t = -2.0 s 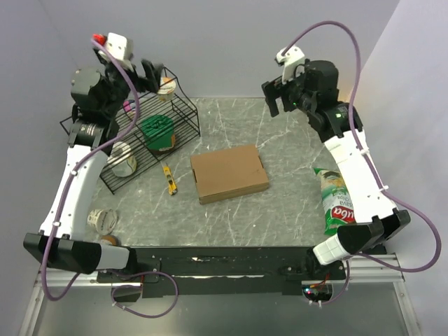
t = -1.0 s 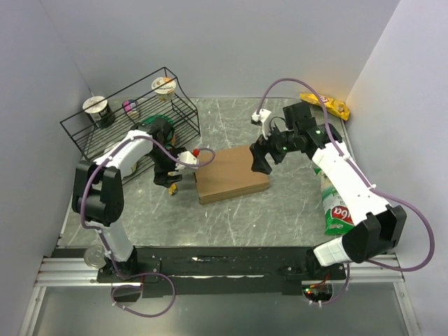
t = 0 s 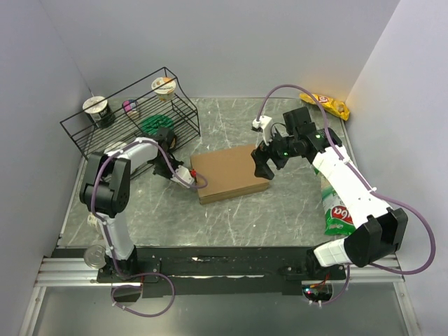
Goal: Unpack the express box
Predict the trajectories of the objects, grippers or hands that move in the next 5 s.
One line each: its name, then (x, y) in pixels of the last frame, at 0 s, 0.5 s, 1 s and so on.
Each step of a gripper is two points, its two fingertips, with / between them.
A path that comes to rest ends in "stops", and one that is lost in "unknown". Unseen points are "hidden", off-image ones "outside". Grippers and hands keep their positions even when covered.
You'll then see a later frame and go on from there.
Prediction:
yellow utility knife: hidden hidden hidden hidden hidden hidden (221, 150) (230, 147) (224, 134) stops
robot's left gripper: (170, 176)/(170, 176) (177, 168)/(177, 170) (189, 156)/(190, 157) (200, 155)/(200, 157) (201, 148)/(202, 150) (206, 150)/(206, 152) (198, 134)/(210, 156) (207, 118)/(213, 134) (211, 123)/(213, 139) (213, 133)/(214, 142) (215, 141)/(215, 141)
robot's right gripper: (255, 174)/(267, 157) (245, 149)/(257, 135) (217, 147)/(225, 142) (212, 149)/(221, 144) (213, 149)/(219, 146) (214, 149)/(217, 147) (232, 149)/(232, 148) (239, 145)/(239, 144) (230, 131)/(230, 130) (227, 134)/(227, 132) (226, 135)/(227, 133)

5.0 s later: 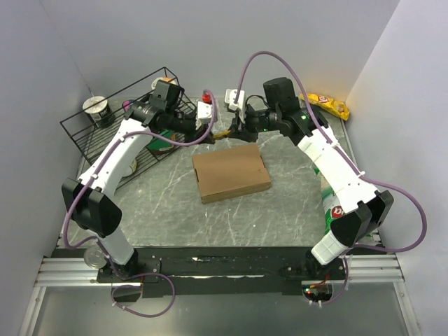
brown cardboard box: (232, 174) (232, 174) (232, 174) (232, 174) (232, 174) (232, 174) (232, 174) (232, 174) (232, 174) (232, 173) (242, 169)
yellow utility knife: (223, 134) (225, 116) (225, 116) (225, 116) (225, 116) (225, 117) (225, 118) (229, 120) (252, 127) (283, 133) (299, 137)
robot's left gripper: (215, 141)/(215, 141) (217, 127)/(218, 128) (220, 124)/(220, 124) (224, 124)/(224, 124) (224, 126)/(224, 126) (224, 126)/(224, 127) (224, 127)/(224, 127) (222, 124)/(224, 131) (208, 136)/(212, 147) (191, 179)/(191, 180) (217, 186)/(216, 192)
robot's right gripper: (226, 136)/(227, 132) (244, 106)/(253, 88) (234, 116)/(235, 105) (225, 118)/(226, 109) (220, 121)/(221, 113) (221, 119)/(222, 115) (222, 121)/(223, 118) (225, 120)/(226, 118) (258, 119)/(260, 119) (285, 126)/(288, 126) (296, 132)/(299, 132)

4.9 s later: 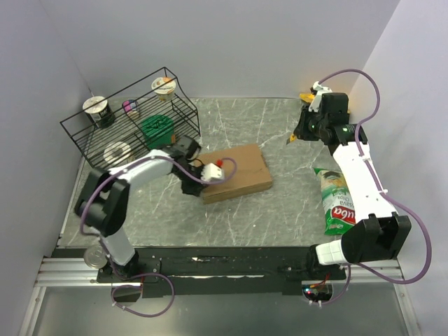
brown cardboard box: (233, 173) (268, 158) (268, 158) (265, 164) (260, 170) (260, 171) (250, 173) (215, 173) (217, 179) (218, 180) (237, 172)
yellow utility knife: (298, 134) (304, 145) (316, 152) (316, 151) (315, 138) (315, 141) (315, 145) (307, 142) (293, 135) (290, 130) (288, 127)
robot's left gripper: (200, 191)/(199, 195) (240, 142)/(243, 155) (226, 139)/(235, 144) (231, 155)/(233, 156) (202, 174)/(206, 176) (232, 152)/(241, 157) (232, 168)/(234, 168) (188, 180)/(198, 179) (174, 174)/(181, 178) (189, 210)/(189, 215) (235, 177)/(235, 188)
robot's right gripper: (295, 132)/(298, 132) (305, 143)/(308, 143) (317, 151)/(321, 151) (318, 150)/(321, 151) (316, 134)/(319, 134) (316, 138)/(319, 139) (316, 142)/(319, 143) (303, 140)/(306, 141) (286, 134)/(289, 134) (289, 128)/(292, 127) (287, 131)/(290, 130)

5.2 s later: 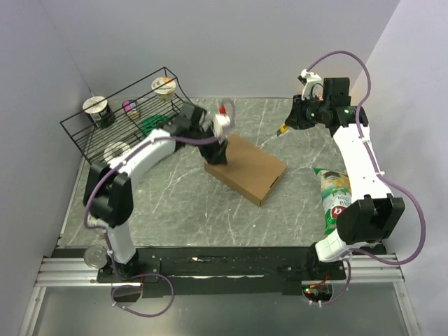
brown cardboard box: (246, 169) (242, 175) (233, 191) (226, 202) stops
yellow utility knife: (287, 126) (288, 122) (279, 129) (248, 146) (230, 141) (221, 149) stops
robot's left gripper: (222, 152)/(228, 164) (221, 147)/(235, 151) (211, 167)/(217, 171) (202, 176)/(208, 178) stops
robot's right gripper: (287, 122)/(289, 121) (290, 116)/(292, 116) (281, 125)/(284, 125) (247, 146)/(249, 144) (226, 136)/(228, 134) (217, 147)/(219, 145) (219, 152)/(221, 150) (218, 151)/(219, 149) stops

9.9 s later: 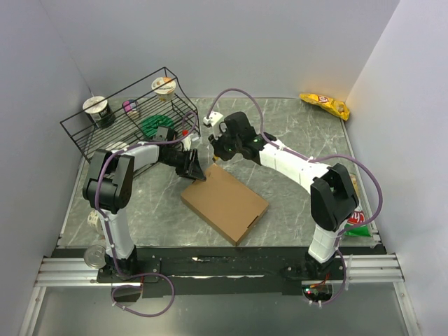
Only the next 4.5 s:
brown cardboard box: (225, 204) (225, 204) (225, 204) (223, 205) (219, 201) (215, 198) (212, 195) (214, 195) stops
yellow utility knife: (218, 155) (225, 160) (232, 165) (238, 171) (233, 167) (228, 162) (225, 158) (231, 160) (236, 163) (242, 165)
robot's left gripper: (200, 180)/(205, 179) (200, 180)/(205, 179) (200, 180)/(205, 179) (199, 180)/(204, 179) (195, 180)/(202, 178) (183, 161)/(191, 174) (203, 176)/(206, 191) (207, 175)/(211, 187) (206, 174)/(212, 185) (207, 174)/(213, 183)
robot's right gripper: (216, 153)/(218, 151) (222, 160)/(224, 158) (228, 166)/(230, 164) (235, 172)/(237, 170) (238, 175)/(240, 173) (225, 162)/(226, 159) (221, 160)/(222, 157) (227, 159)/(228, 157) (234, 163)/(235, 160) (240, 166)/(241, 163)

